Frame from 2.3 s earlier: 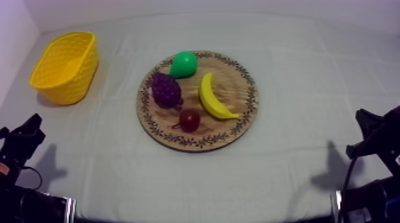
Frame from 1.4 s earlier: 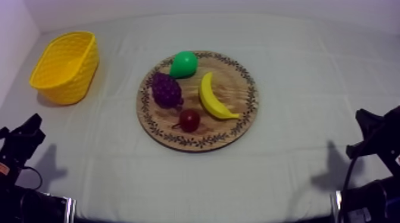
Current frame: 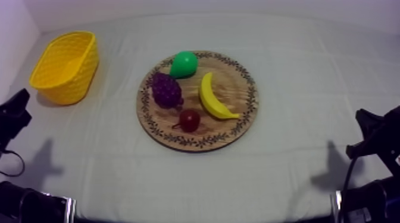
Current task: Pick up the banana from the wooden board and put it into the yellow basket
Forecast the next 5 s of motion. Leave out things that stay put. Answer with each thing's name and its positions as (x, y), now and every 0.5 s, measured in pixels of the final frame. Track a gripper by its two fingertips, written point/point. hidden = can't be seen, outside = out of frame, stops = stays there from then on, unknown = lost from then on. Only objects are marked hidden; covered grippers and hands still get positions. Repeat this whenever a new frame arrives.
robot's left gripper: (28, 94)/(28, 94) (21, 40)/(21, 40) outside outside (199, 25)/(199, 25) (206, 48)/(206, 48) (191, 53)/(222, 48) (178, 59)/(231, 49) (183, 69)/(231, 59) (188, 86)/(230, 78) (191, 98)/(226, 91)

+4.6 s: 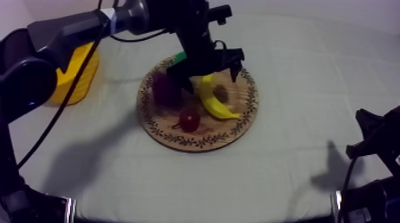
yellow banana: (214, 102) (214, 102) (216, 101) (207, 86) (150, 37) (77, 12) hidden hidden hidden hidden hidden
robot's left gripper: (189, 89)/(231, 81) (192, 98)/(226, 92) (200, 100)/(215, 97) (197, 85)/(212, 82) (133, 26)/(150, 20) (58, 13)/(72, 6) (43, 42)/(55, 36) (29, 53)/(55, 42) (28, 35)/(47, 26) (21, 50)/(22, 49) (32, 102)/(32, 102)

